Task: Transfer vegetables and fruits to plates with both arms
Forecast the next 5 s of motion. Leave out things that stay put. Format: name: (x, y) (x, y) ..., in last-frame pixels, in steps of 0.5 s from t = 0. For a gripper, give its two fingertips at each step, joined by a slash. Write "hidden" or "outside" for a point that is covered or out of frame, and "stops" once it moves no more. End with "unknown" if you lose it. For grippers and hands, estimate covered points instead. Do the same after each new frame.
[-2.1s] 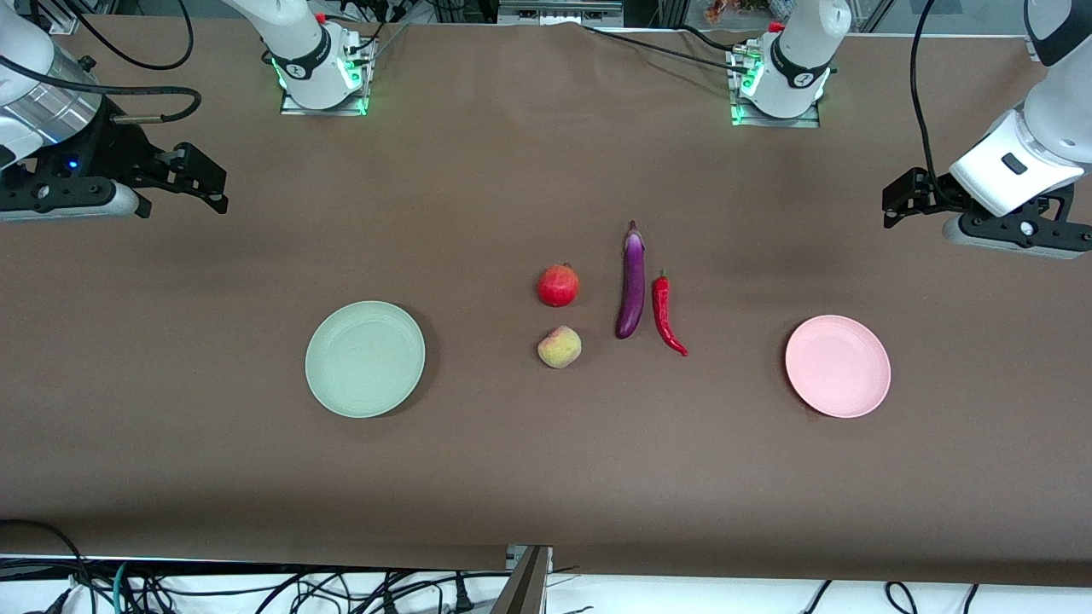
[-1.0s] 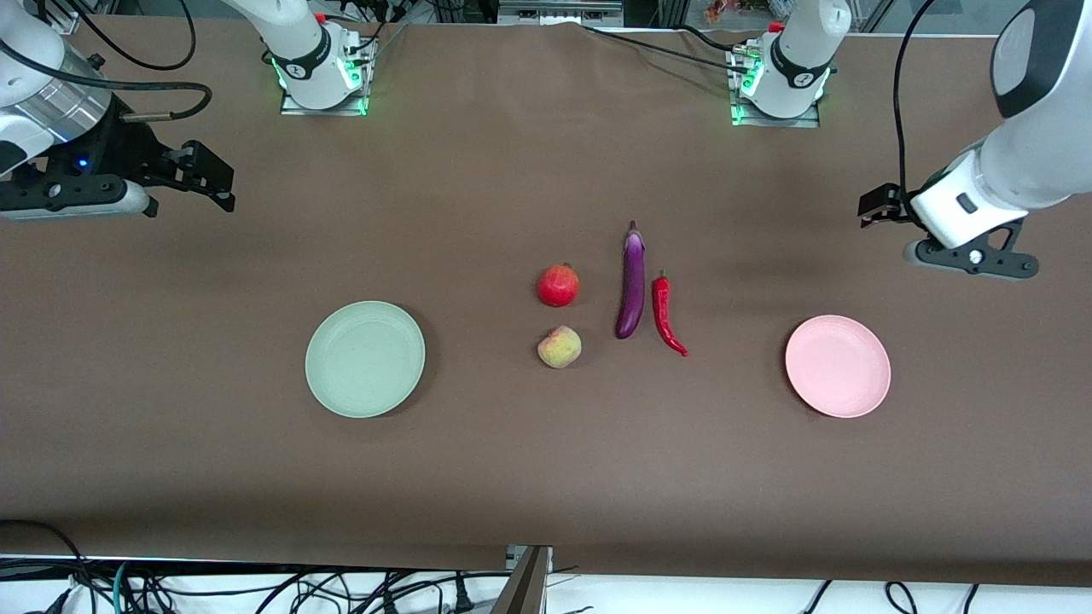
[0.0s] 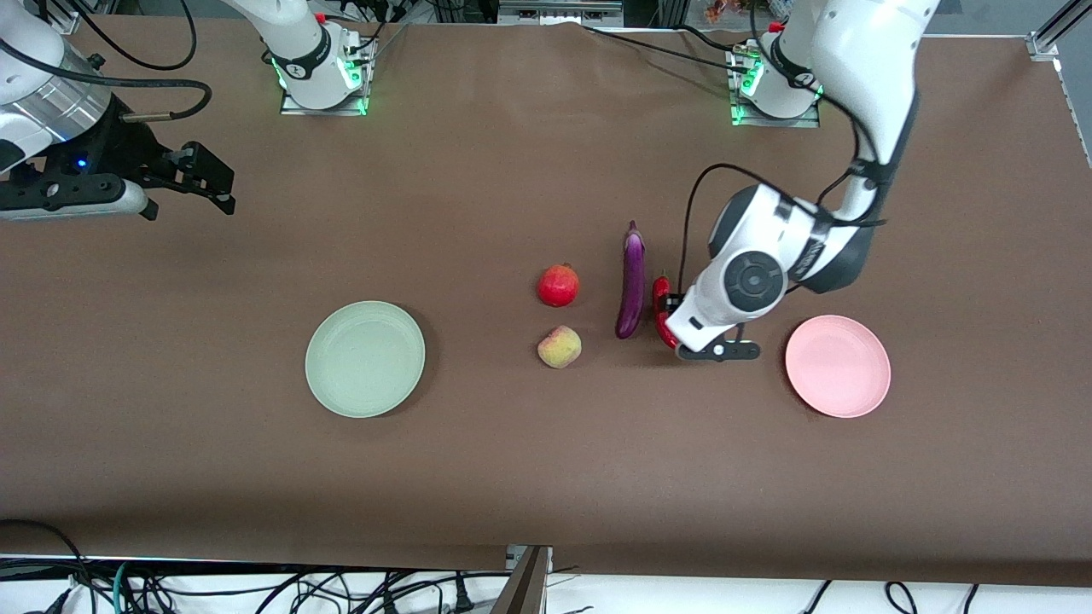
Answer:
red chili pepper: (665, 316) (665, 316) (668, 316) (693, 318) (769, 340) (838, 362) stops
red pomegranate: (558, 285) (558, 285) (558, 285) (558, 285) (558, 285) (558, 285) (558, 285) (558, 285) (556, 285) (554, 285) (497, 306)
robot's left gripper: (672, 307)/(720, 306) (655, 312)/(692, 310) (654, 311)/(674, 310) (681, 313)/(690, 313) (788, 336)/(798, 337) (833, 353)/(842, 357) (817, 355)/(850, 371) (806, 350)/(849, 372) (792, 343)/(834, 367) (797, 329)/(840, 354) (778, 323)/(822, 348)
robot's right gripper: (159, 215)/(229, 210) (156, 218)/(226, 213) (161, 230)/(230, 227) (212, 257)/(276, 253) (223, 252)/(287, 246) (338, 260)/(395, 256) (483, 280)/(532, 285) (532, 284)/(578, 288) (541, 283)/(585, 285) (541, 287)/(578, 289) (477, 297)/(518, 297)

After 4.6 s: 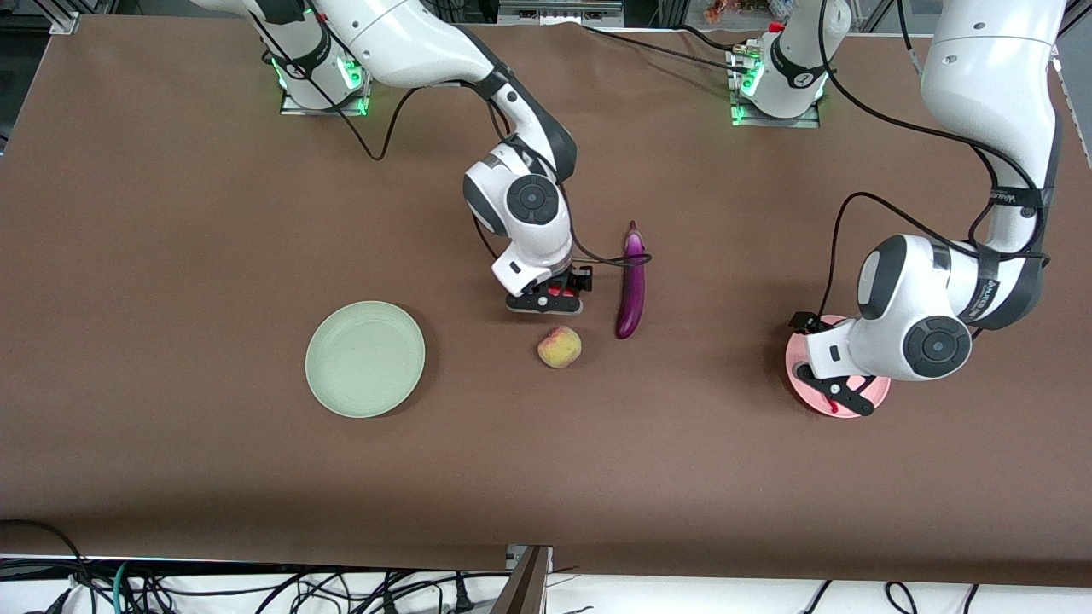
red pomegranate: (553, 285) (479, 313) (405, 342) (350, 363) (352, 363) (352, 363) (352, 363) (352, 363) (352, 363) (352, 363) hidden
purple eggplant: (631, 283) (631, 283) (631, 283) (631, 283) (631, 282) (647, 283) (710, 302) (751, 311) (791, 319) (825, 327) (826, 336)
yellow-pink peach: (560, 348) (560, 348) (560, 348) (560, 348) (560, 348) (560, 348) (559, 348) (553, 350) (548, 352) (528, 354) (441, 361)
robot's left gripper: (799, 328)/(842, 354) (766, 319)/(810, 343) (682, 303)/(727, 323) (638, 291)/(680, 310) (617, 283)/(656, 298) (631, 291)/(649, 298) (710, 313)/(729, 317) (767, 325)/(787, 330) (816, 333)/(836, 338) (813, 341)/(832, 346) (809, 344)/(838, 352)
robot's right gripper: (537, 290)/(574, 292) (449, 308)/(491, 307) (329, 357)/(369, 353) (321, 362)/(368, 358) (360, 350)/(408, 354) (422, 332)/(468, 343) (492, 328)/(535, 341) (529, 335)/(570, 348) (538, 347)/(579, 358) (526, 360)/(559, 370) (407, 382)/(446, 384)

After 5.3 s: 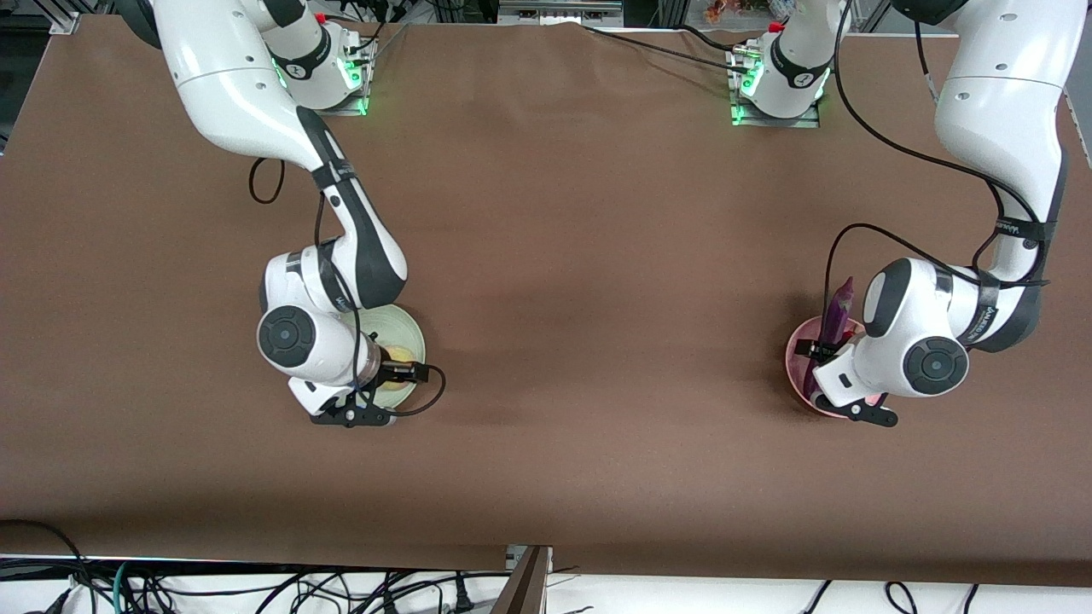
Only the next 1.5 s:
robot's left gripper: (806, 350)/(851, 361) (812, 342)/(866, 356) (900, 298)/(972, 306) (896, 236)/(961, 240)
robot's right gripper: (378, 376)/(415, 377) (365, 358)/(412, 360) (295, 315)/(349, 319) (212, 214)/(275, 216)

